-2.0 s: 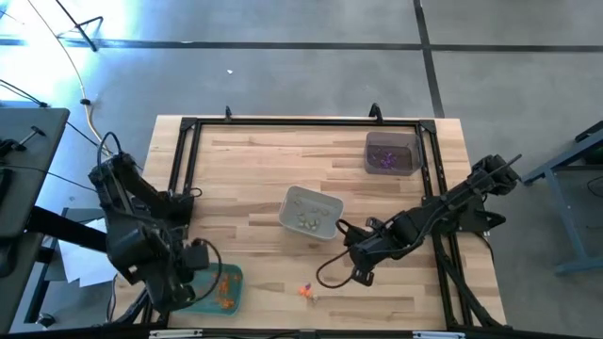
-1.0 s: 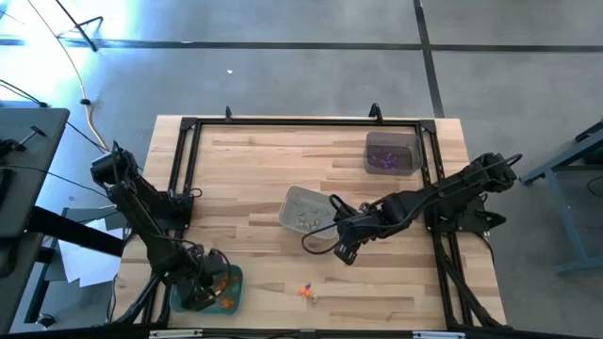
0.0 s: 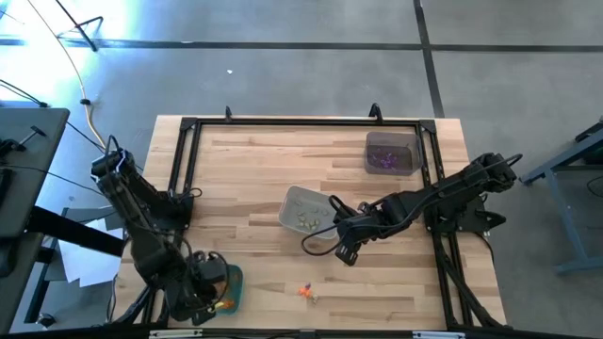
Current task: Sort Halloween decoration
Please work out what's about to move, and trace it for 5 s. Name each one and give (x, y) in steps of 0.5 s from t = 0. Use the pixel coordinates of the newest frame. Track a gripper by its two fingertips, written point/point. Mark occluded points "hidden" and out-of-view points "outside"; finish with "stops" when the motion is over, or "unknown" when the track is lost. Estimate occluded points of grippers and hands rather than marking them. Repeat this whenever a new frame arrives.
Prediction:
robot's left gripper: (214, 295)/(215, 298) (254, 264)/(254, 266) (290, 265)/(289, 267) (299, 281)/(299, 285) (300, 282)/(301, 294) (298, 280)/(297, 293) (298, 285)/(297, 297) (299, 285)/(299, 296) (304, 288)/(304, 299) (303, 293)/(303, 293) (301, 294)/(301, 294)
robot's right gripper: (341, 242)/(344, 237) (341, 242)/(344, 237) (341, 242)/(343, 237) (345, 242)/(348, 236) (358, 241)/(360, 235) (358, 243)/(361, 238) (356, 244)/(359, 238) stops

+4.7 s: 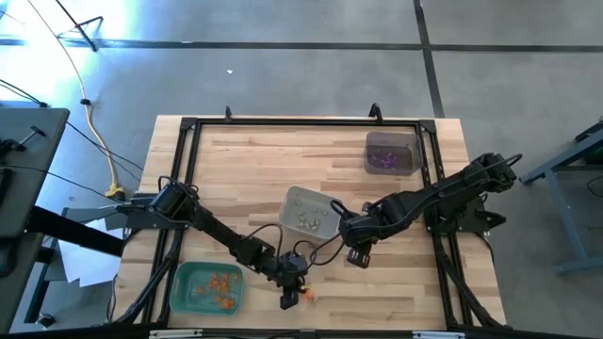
small orange pumpkin decoration: hidden hidden (278, 285) (239, 283) (218, 286) (224, 286) (226, 288) hidden hidden hidden hidden
robot's left gripper: (302, 293)/(302, 293) (299, 293)/(299, 293) (290, 281)/(290, 281) (239, 290)/(239, 290) (201, 287)/(201, 287) (205, 282)/(205, 282) (209, 284)/(209, 284) (212, 296)/(213, 298) (214, 303)/(215, 306) (240, 295)/(239, 299) (262, 295)/(260, 299)
robot's right gripper: (353, 246)/(355, 240) (353, 246)/(355, 240) (353, 246)/(355, 240) (351, 245)/(353, 239) (346, 244)/(348, 238) (341, 243)/(343, 237) (340, 243)/(342, 237) (339, 243)/(342, 237) (339, 243)/(341, 237) (339, 243)/(342, 237) (341, 249)/(344, 244)

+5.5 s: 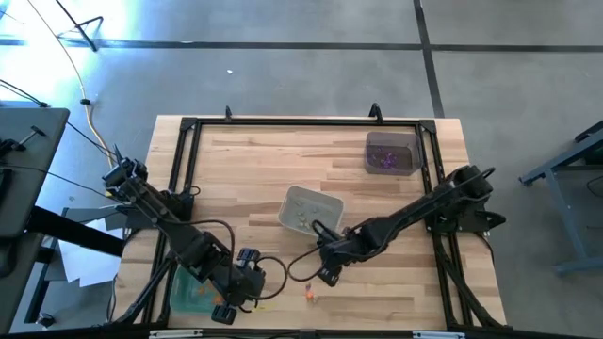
robot's left gripper: (256, 295)/(254, 299) (239, 300)/(238, 303) (238, 305)/(237, 309) (239, 309)/(239, 313) (233, 313)/(233, 317) stops
robot's right gripper: (325, 266)/(330, 258) (310, 287)/(316, 278) (310, 289)/(314, 280) (308, 290)/(312, 280) (306, 293)/(309, 284) (306, 289)/(308, 285) (298, 290)/(300, 283) (301, 290)/(304, 282) (301, 293)/(304, 287) (302, 292)/(302, 292) (302, 293)/(302, 293)

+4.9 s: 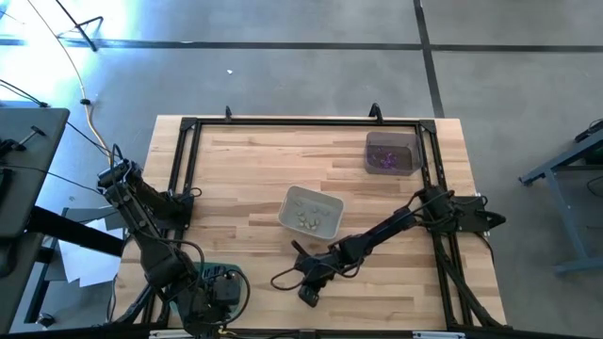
robot's left gripper: (229, 314)/(229, 318) (231, 310)/(231, 314) (234, 298)/(234, 302) (233, 272)/(233, 276) (247, 231)/(247, 235) (255, 198)/(256, 201) (256, 188)/(257, 192) (258, 182)/(259, 185) (261, 182)/(262, 185) (260, 188)/(261, 191) (245, 212)/(245, 216)
robot's right gripper: (302, 293)/(302, 293) (313, 281)/(313, 281) (335, 228)/(335, 228) (367, 168)/(367, 168) (395, 138)/(396, 138) (384, 141)/(384, 140) (381, 158)/(382, 157) (380, 161)/(381, 161) (380, 164)/(386, 158) (384, 168)/(390, 163) (357, 217)/(361, 213)

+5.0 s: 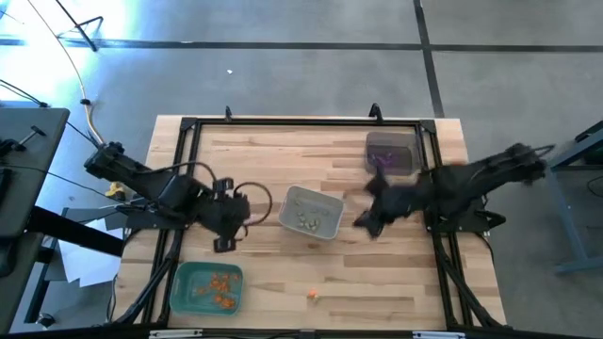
robot's left gripper: (245, 212)/(245, 216) (235, 253)/(234, 257) (236, 274)/(235, 278) (241, 287)/(240, 291) (235, 287)/(234, 291) (235, 287)/(234, 291) (234, 286)/(233, 290) (234, 285)/(233, 289) stops
robot's right gripper: (357, 217)/(361, 213) (336, 281)/(342, 276) (329, 295)/(333, 289) (324, 297)/(322, 288) (320, 304)/(318, 296) (316, 305)/(314, 297) (317, 303)/(316, 294) (317, 300)/(317, 297) (318, 305)/(318, 303) (316, 300)/(316, 298) (313, 289)/(313, 287)

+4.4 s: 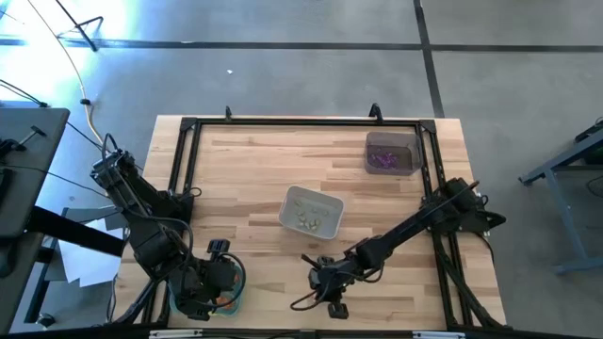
robot's right gripper: (317, 303)/(317, 301) (311, 287)/(311, 285) (316, 293)/(316, 289) (320, 297)/(321, 285) (318, 298)/(319, 286) (317, 299)/(317, 287) (317, 293)/(318, 284) (322, 304)/(322, 295) (322, 301)/(322, 299) (321, 299)/(321, 299) (326, 287)/(326, 287)

